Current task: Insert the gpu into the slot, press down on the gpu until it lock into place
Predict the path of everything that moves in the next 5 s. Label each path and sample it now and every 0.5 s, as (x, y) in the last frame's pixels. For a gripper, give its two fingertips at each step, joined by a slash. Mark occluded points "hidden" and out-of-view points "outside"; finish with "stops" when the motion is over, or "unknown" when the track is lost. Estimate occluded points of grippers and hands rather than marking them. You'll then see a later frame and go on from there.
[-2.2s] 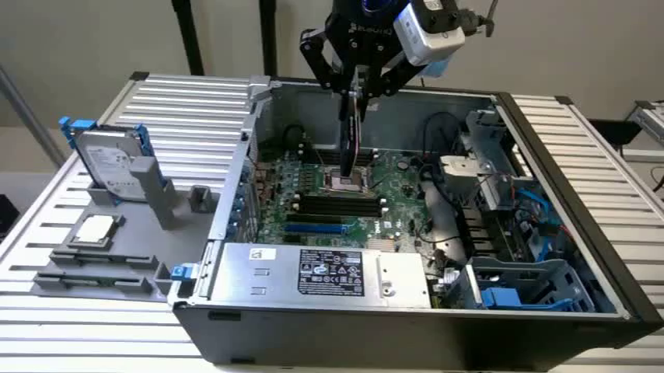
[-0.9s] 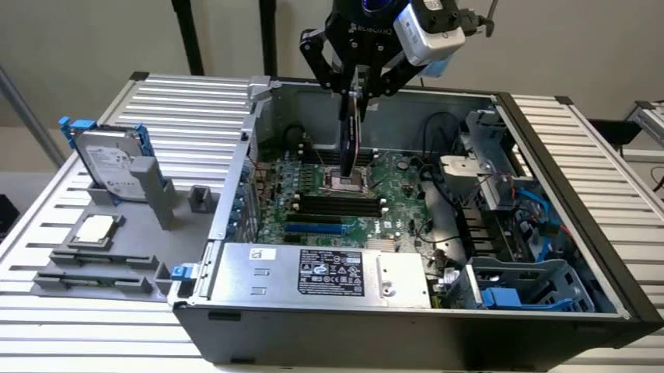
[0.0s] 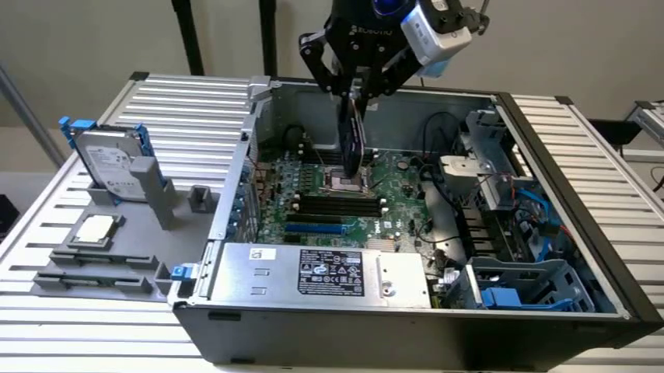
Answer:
black and green graphics card: (351, 130) (351, 130) (351, 131) (349, 131) (348, 132) (346, 132) (344, 133) (342, 133) stops
gripper: (355, 116)/(341, 116) (354, 117)/(341, 117) (353, 118)/(340, 119) (352, 119)/(339, 121) (351, 120)/(339, 123) (349, 122)/(338, 125) (348, 123)/(338, 127) (348, 125)/(338, 130) (347, 127)/(338, 132) (346, 129)/(338, 135) (345, 132)/(339, 139)

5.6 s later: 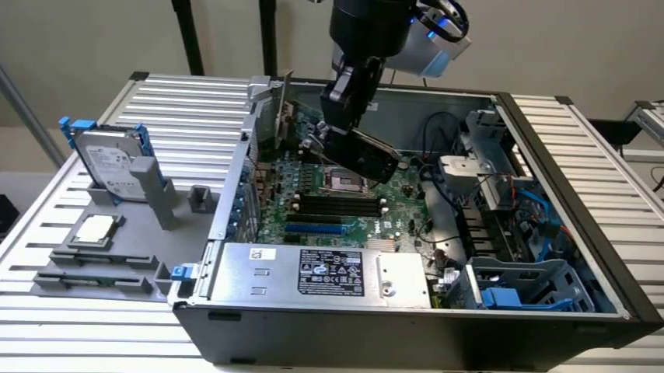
black and green graphics card: (338, 139) (339, 140) (340, 142) (343, 143) (345, 144) (348, 145) (348, 148) (344, 157) (336, 169) (329, 175) (322, 180)
gripper: (345, 136)/(340, 143) (347, 138)/(343, 145) (349, 138)/(346, 146) (351, 138)/(349, 146) (353, 138)/(352, 146) (355, 137)/(355, 146) (357, 139)/(357, 147) (350, 147)/(350, 156) (344, 159)/(344, 168) (336, 167)/(336, 177) (329, 172)/(328, 181)

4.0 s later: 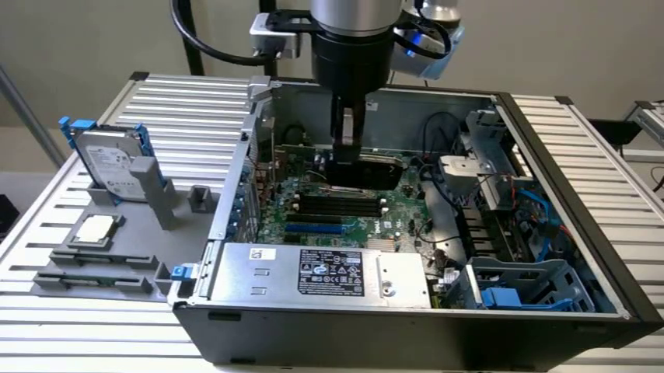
black and green graphics card: (336, 169) (329, 175) (322, 180) (319, 185) (317, 190) (316, 193) (313, 196) (310, 199) (308, 202) stops
gripper: (344, 159)/(344, 168) (336, 167)/(336, 177) (329, 172)/(328, 181) (327, 176)/(327, 186) (327, 180)/(326, 190) (326, 184)/(325, 194) (325, 188)/(324, 198) (320, 191)/(320, 201) (317, 194)/(317, 203) stops

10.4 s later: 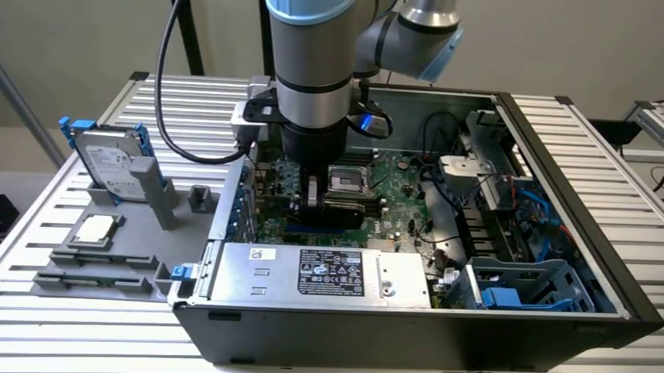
gripper: (316, 205)/(315, 214) (316, 206)/(315, 215) (315, 206)/(315, 216) (315, 208)/(315, 217) (315, 209)/(314, 218) (314, 211)/(314, 220) (314, 209)/(313, 219) (314, 199)/(314, 212) (314, 189)/(314, 202) (314, 181)/(313, 194) (313, 185)/(313, 190)

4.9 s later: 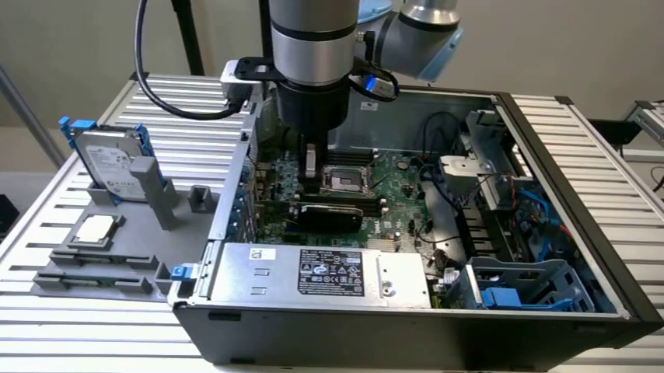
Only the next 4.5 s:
gripper: (313, 184)/(313, 190) (305, 187)/(305, 187) (293, 187)/(293, 187) (280, 187)/(280, 187) (272, 188)/(272, 188) (269, 190)/(268, 190) (265, 190)/(265, 190) stops

